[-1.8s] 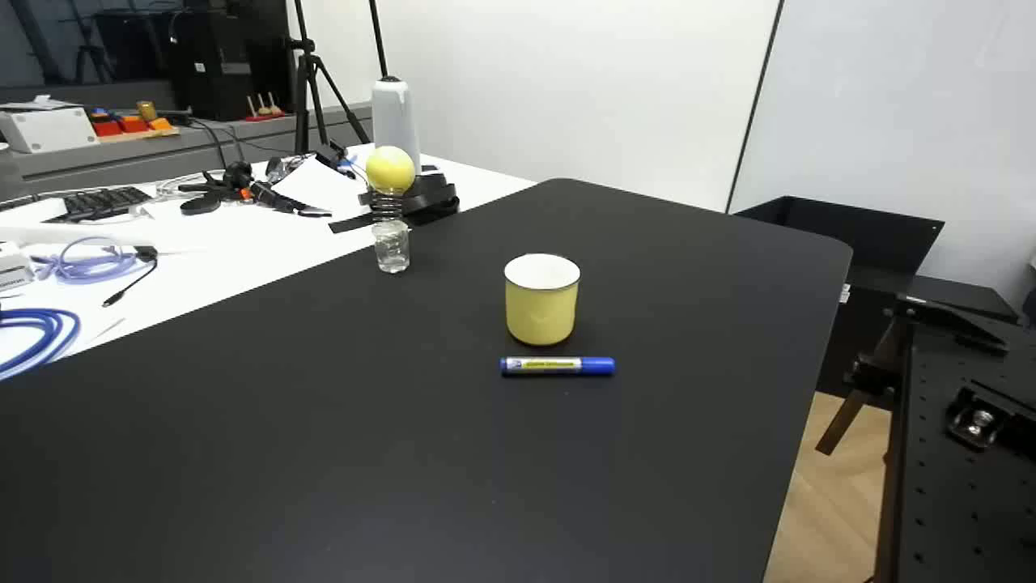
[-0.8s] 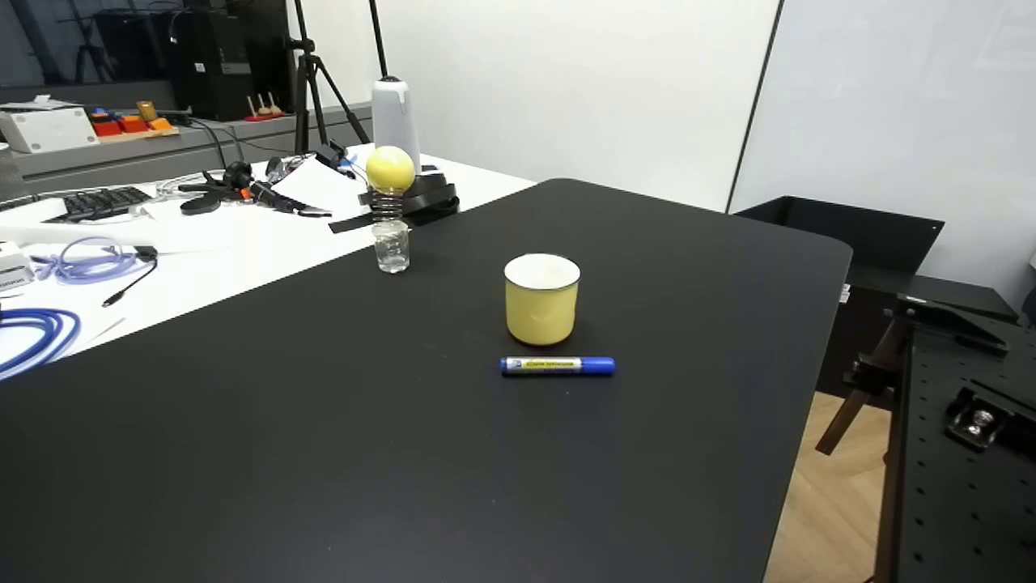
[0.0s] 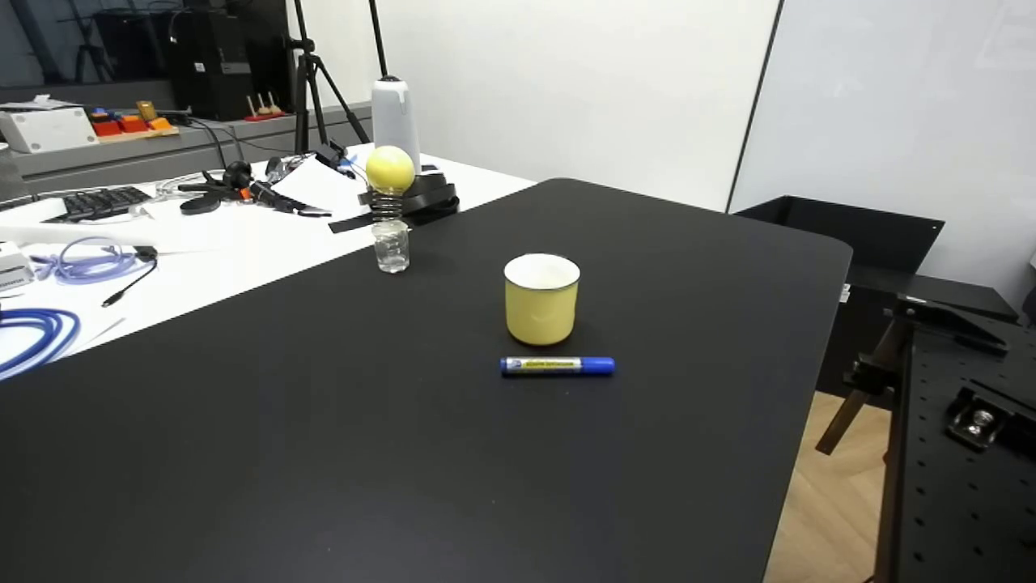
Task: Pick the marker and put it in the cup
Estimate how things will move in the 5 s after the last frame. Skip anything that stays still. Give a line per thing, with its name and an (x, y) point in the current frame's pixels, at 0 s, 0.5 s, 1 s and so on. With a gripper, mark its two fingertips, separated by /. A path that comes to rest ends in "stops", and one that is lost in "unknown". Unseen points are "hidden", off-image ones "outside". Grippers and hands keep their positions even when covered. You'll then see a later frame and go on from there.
gripper: outside (816, 19)/(800, 14) (775, 38)/(767, 85) (752, 81)/(741, 125) (643, 126)/(622, 166) (544, 232)/(524, 271) (495, 274)/(474, 315) (512, 319)/(495, 363) (512, 320)/(495, 364) (524, 314)/(512, 359) (528, 311)/(518, 358)

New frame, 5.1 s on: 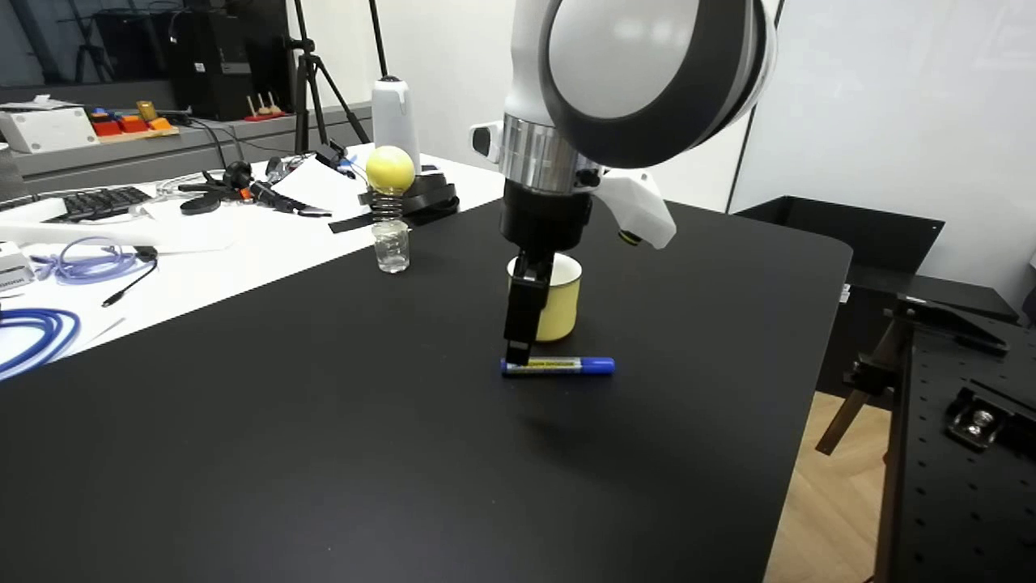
blue-capped marker: (557, 366) (557, 366) (558, 368) (560, 369) (554, 364) (545, 353) (519, 263) (498, 178) (487, 171) (473, 169) (486, 204)
gripper: (528, 311)/(518, 359) (536, 336)/(531, 388) (556, 356)/(554, 410) (558, 355)/(556, 399) (553, 358)/(552, 375) (539, 352)/(538, 364) (500, 272)/(498, 284) (492, 169)/(488, 178) (485, 167)/(478, 175) (472, 161)/(464, 169) (482, 201)/(474, 208)

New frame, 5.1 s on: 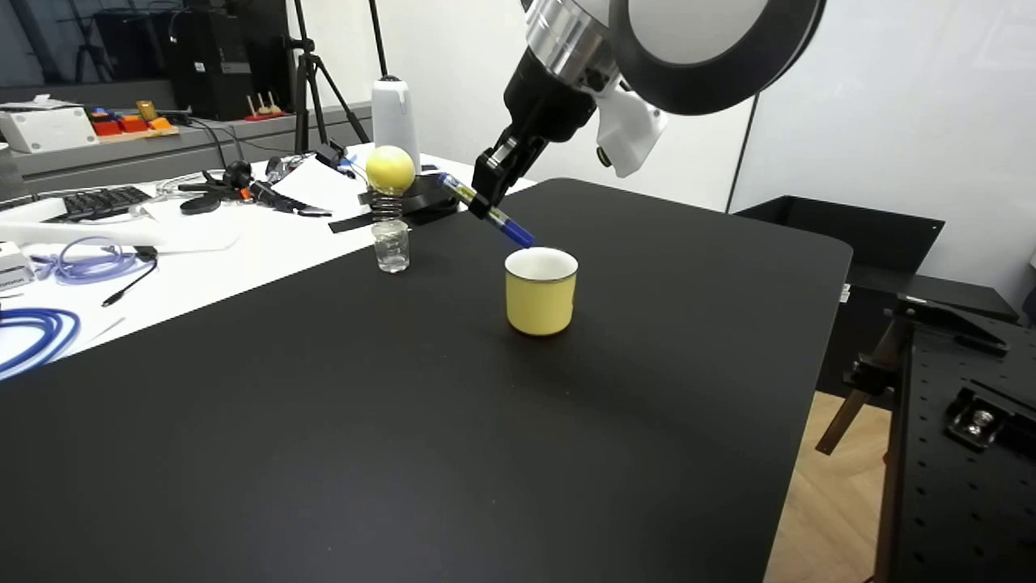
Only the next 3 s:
blue-capped marker: (487, 209) (500, 206) (504, 216) (512, 233) (526, 243) (535, 279) (521, 283)
gripper: (486, 205)/(478, 212) (502, 200)/(494, 206) (501, 211)/(494, 217) (509, 229)/(502, 236) (524, 237)/(518, 244) (530, 245)/(517, 263) (529, 259)/(503, 291)

